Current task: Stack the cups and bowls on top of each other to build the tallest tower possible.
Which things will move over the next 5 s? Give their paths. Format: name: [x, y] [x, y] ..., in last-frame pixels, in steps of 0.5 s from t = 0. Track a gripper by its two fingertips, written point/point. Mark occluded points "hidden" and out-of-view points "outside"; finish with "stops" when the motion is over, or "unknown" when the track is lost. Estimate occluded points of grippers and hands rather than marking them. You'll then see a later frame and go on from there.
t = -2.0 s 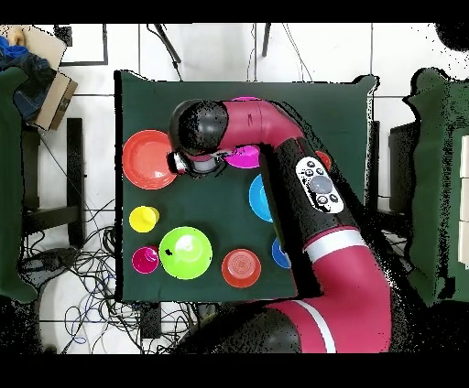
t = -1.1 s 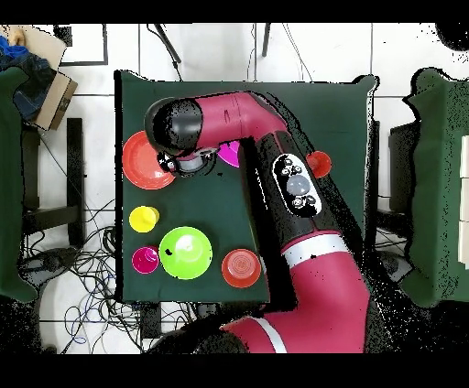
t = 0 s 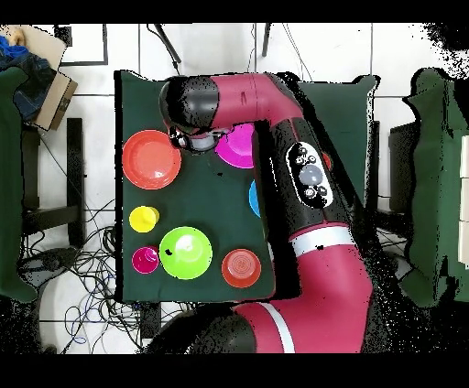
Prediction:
gripper: [190, 141]/[206, 138] [193, 144]/[208, 141] [192, 148]/[207, 145] [195, 148]/[209, 145] [198, 148]/[213, 145] [202, 147]/[216, 145] [208, 146]/[223, 145] [209, 148]/[223, 146] [208, 150]/[223, 148] [210, 145]/[225, 144] [213, 145]/[227, 144]

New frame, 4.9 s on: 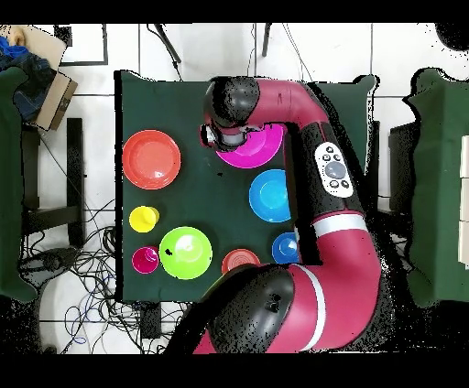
gripper: [212, 145]/[227, 143] [213, 145]/[227, 144] [213, 146]/[227, 144] [213, 148]/[227, 147] [212, 153]/[225, 152] [211, 155]/[225, 154] [211, 155]/[225, 154] [211, 151]/[224, 151] [211, 149]/[224, 149] [215, 153]/[229, 151] [222, 159]/[235, 156]

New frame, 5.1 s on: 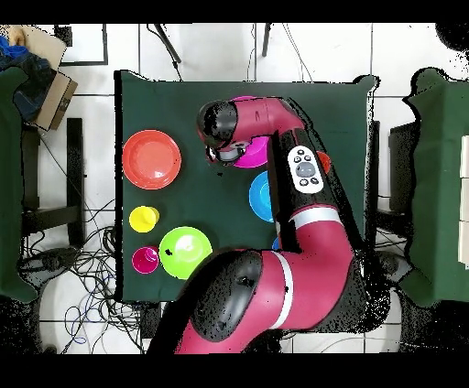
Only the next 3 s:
large magenta bowl: [248, 133] [248, 132] [248, 130] [251, 127] [252, 125] stops
gripper: [222, 159]/[235, 156] [224, 160]/[237, 156] [225, 158]/[238, 155] [228, 153]/[242, 149] [231, 151]/[245, 148] [236, 152]/[249, 149] [238, 151]/[251, 148]

